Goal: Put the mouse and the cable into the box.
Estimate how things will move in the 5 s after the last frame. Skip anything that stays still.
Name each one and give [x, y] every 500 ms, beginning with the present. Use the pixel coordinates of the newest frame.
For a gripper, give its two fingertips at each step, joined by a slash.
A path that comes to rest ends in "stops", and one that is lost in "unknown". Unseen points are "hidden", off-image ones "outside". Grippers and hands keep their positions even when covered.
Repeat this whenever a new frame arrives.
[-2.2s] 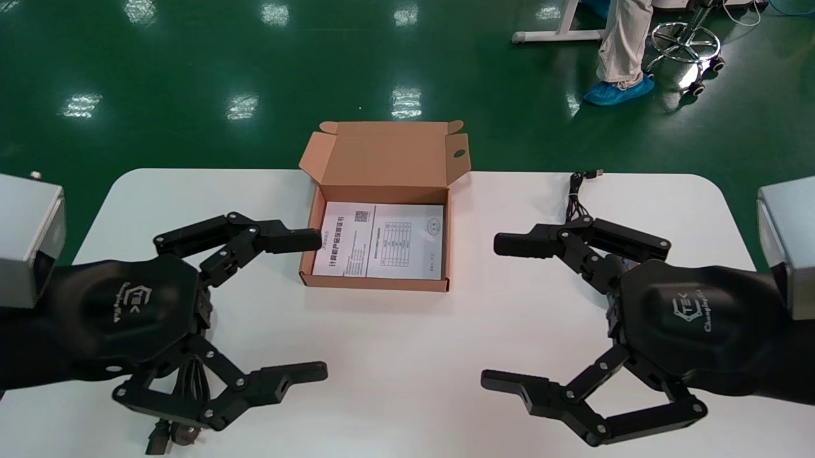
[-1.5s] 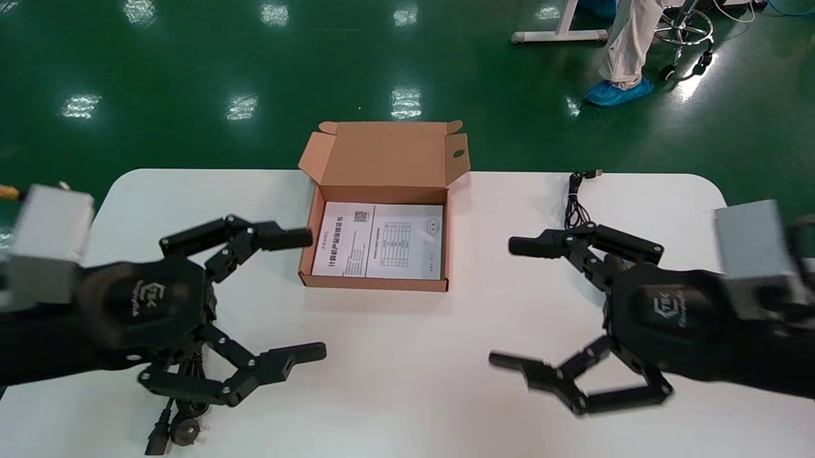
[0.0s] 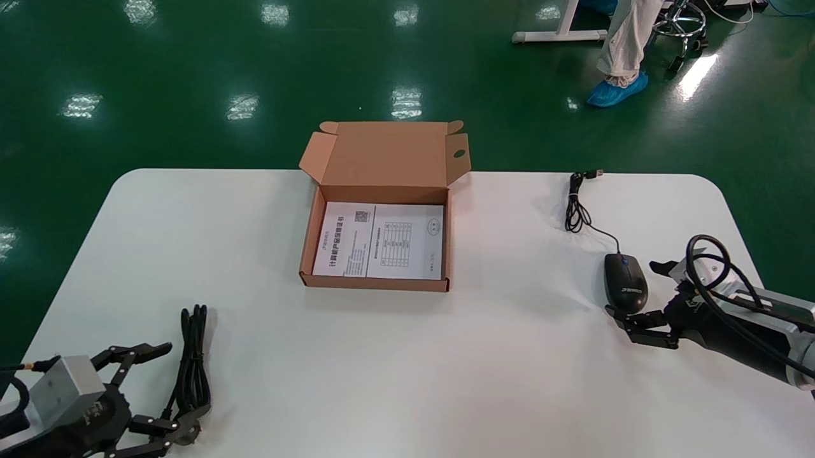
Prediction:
black wired mouse: [625, 282] [626, 281] [627, 279] [628, 277] [628, 277] [629, 277] [630, 277] [624, 248] [625, 156] [587, 44] [514, 42]
bundled black power cable: [187, 380] [187, 380] [187, 380] [187, 381] [186, 382] [187, 380] [190, 374] [197, 359] [189, 325] [182, 296] [192, 291]
robot's left gripper: [197, 408]/[170, 358] [188, 417]/[156, 372] [196, 418]/[163, 375] [203, 430]/[171, 388] [198, 435]/[166, 394] [199, 434]/[169, 394] [199, 424]/[177, 396] [200, 404]/[189, 391] [188, 361]/[178, 351] [187, 336]/[177, 326] [202, 325]/[193, 315]
robot's right gripper: [612, 301]/[649, 269] [609, 293]/[649, 264] [606, 288]/[646, 263] [606, 290]/[647, 267] [606, 288]/[647, 266] [607, 288]/[642, 268] [610, 282]/[634, 269] [606, 252]/[627, 241] [605, 160]/[630, 149] [576, 28]/[606, 14] [479, 15]/outside

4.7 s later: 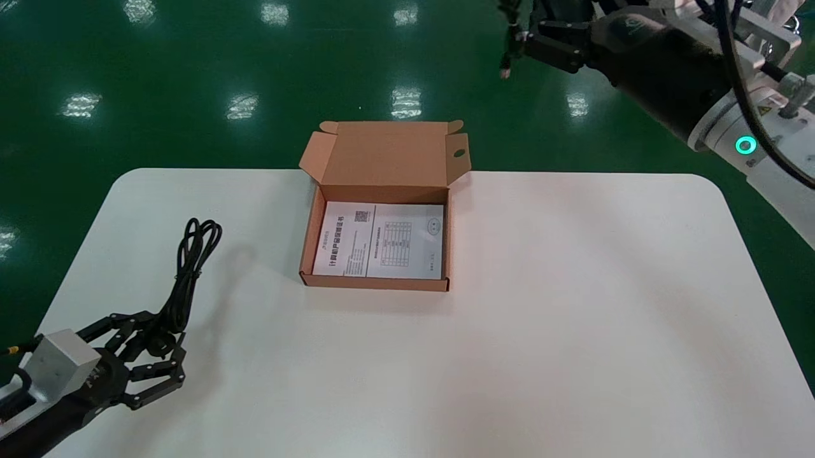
black wired mouse: [560, 5] [482, 66] [421, 131] [394, 186] [386, 208] [391, 222] [404, 223] stops
bundled black power cable: [182, 289] [199, 292] [204, 292] [194, 287] [192, 279] [191, 255] [243, 213] [323, 184] [354, 210] [364, 205] [363, 214]
robot's left gripper: [187, 328]/[177, 319] [211, 327]/[202, 317] [201, 329]/[191, 320] [196, 323]/[186, 314] [192, 318]/[182, 309] [190, 293]/[181, 283] [236, 251]/[228, 241] [312, 219]/[307, 208] [332, 233]/[330, 222] stops
robot's right gripper: [540, 2]/outside [447, 48]/[473, 28] [405, 136]/[426, 115] [378, 184]/[396, 163] [371, 205]/[388, 186] [371, 211]/[389, 190] [389, 196]/[416, 167] [424, 173]/[460, 139] [424, 173]/[461, 139] [441, 156]/[480, 122] [456, 146]/[497, 114]

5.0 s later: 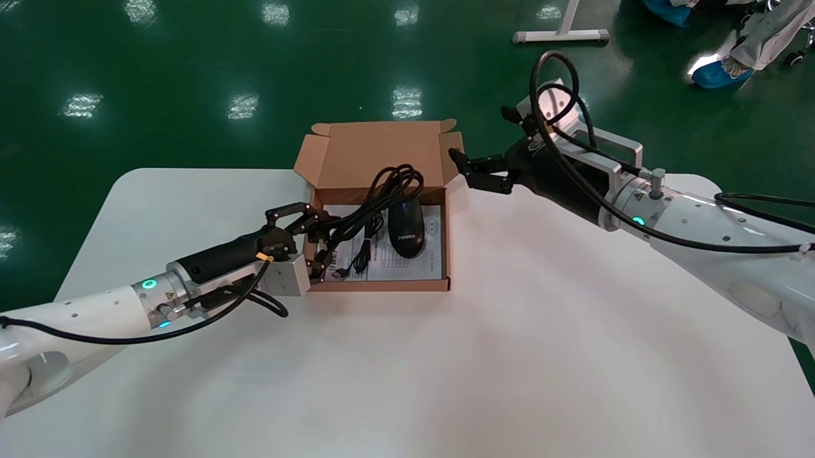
robot's left gripper: [337, 233]/[336, 222] [336, 236]/[335, 224] [335, 235]/[332, 210] [320, 191]/[302, 146] [313, 181]/[287, 128] [319, 183]/[287, 122] [326, 206]/[295, 136] [328, 256]/[305, 174] [317, 352]/[313, 249] [313, 377]/[313, 268] [313, 373]/[313, 265]
robot's right gripper: [456, 146]/[497, 114] [456, 146]/[497, 113] [456, 147]/[497, 114] [456, 137]/[498, 105] [460, 73]/[511, 47] [457, 95]/[505, 64] [456, 140]/[498, 98] [464, 206]/[496, 147] [493, 327]/[506, 232] [506, 365]/[512, 258] [503, 355]/[510, 251]

